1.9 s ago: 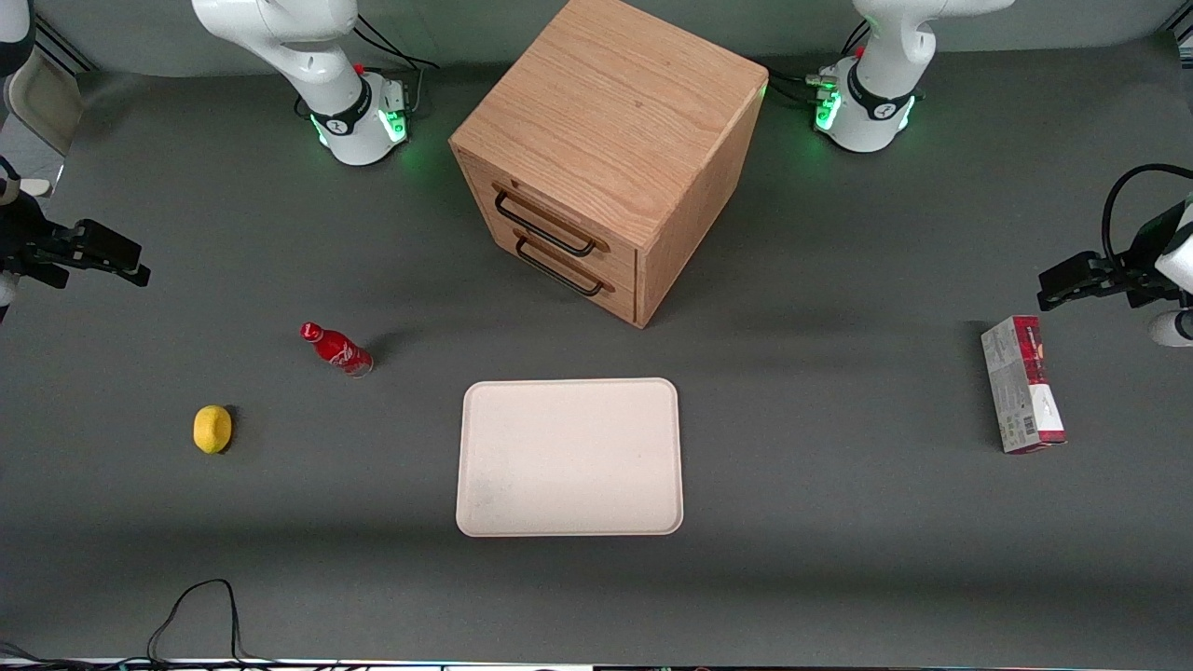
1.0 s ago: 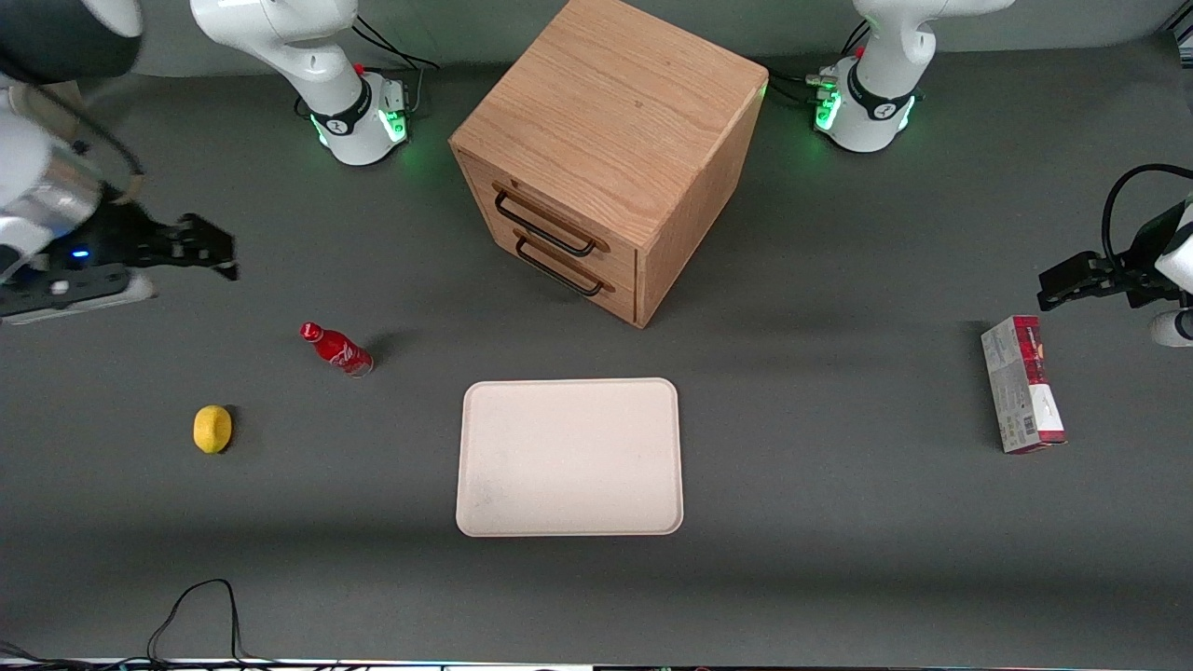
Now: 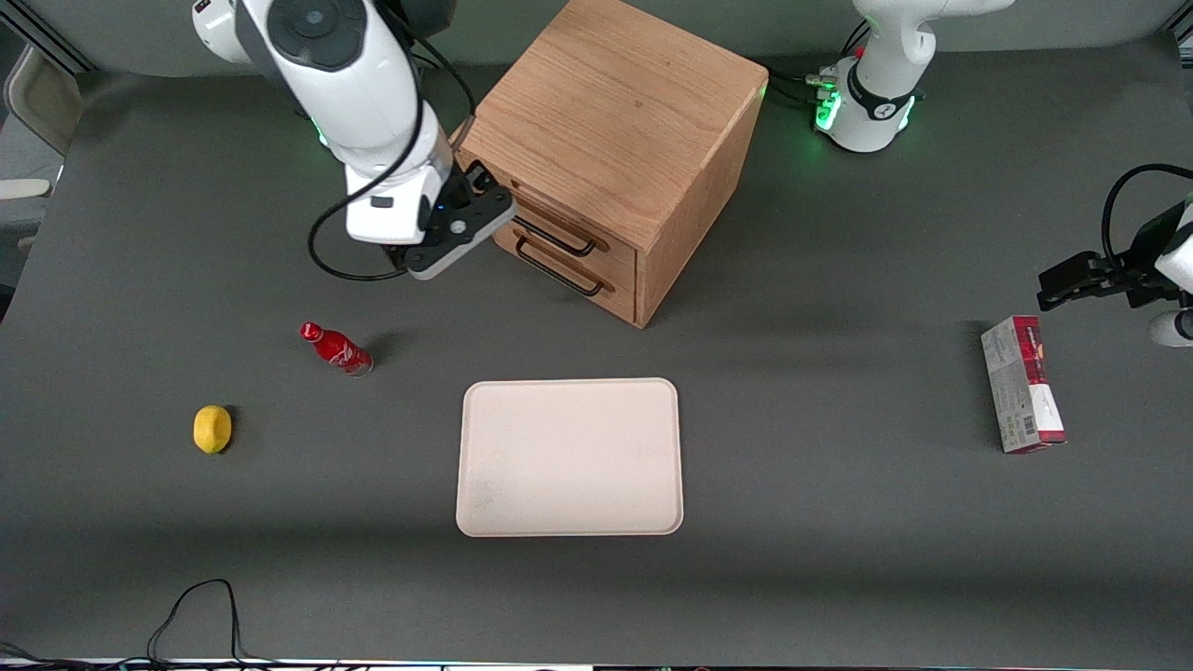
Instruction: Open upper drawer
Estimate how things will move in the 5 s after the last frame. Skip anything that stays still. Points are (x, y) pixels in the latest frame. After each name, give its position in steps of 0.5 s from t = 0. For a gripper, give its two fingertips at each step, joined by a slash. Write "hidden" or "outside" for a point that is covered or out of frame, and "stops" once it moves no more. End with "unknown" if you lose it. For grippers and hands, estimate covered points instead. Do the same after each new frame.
wooden upper drawer with black handle: (593, 153) (593, 153) (593, 153) (593, 153) (593, 153) (593, 153) (593, 153) (588, 160) (580, 172) (571, 184) (557, 204)
gripper: (430, 267)/(486, 226) (468, 258)/(519, 213) (478, 253)/(523, 205) (494, 258)/(536, 213) (500, 261)/(541, 218) (499, 265)/(540, 222) (498, 273)/(538, 231) (496, 281)/(535, 240) (485, 294)/(524, 251) (479, 308)/(519, 264) (457, 338)/(497, 293)

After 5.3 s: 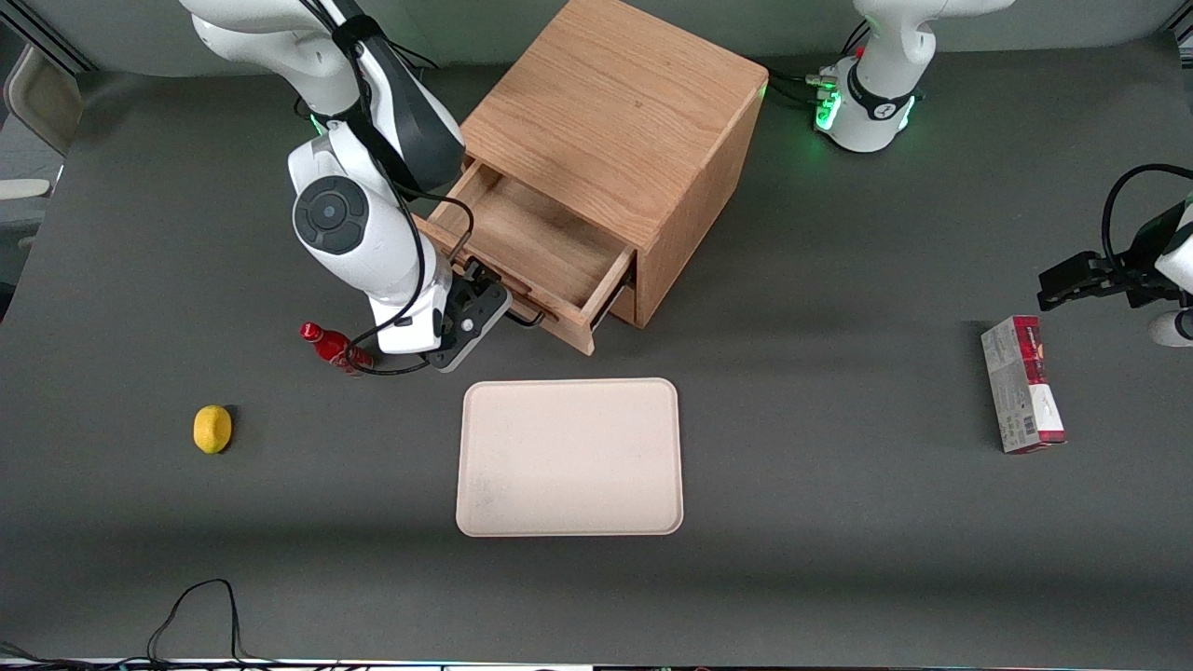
wooden upper drawer with black handle: (548, 216) (535, 234) (518, 258) (501, 281) stops
gripper: (450, 348)/(490, 303) (435, 365)/(478, 322) (413, 390)/(458, 348) (392, 409)/(440, 368) (390, 411)/(438, 371) (346, 414)/(401, 370) (284, 360)/(350, 327) (148, 318)/(222, 304) (83, 290)/(156, 287) stops

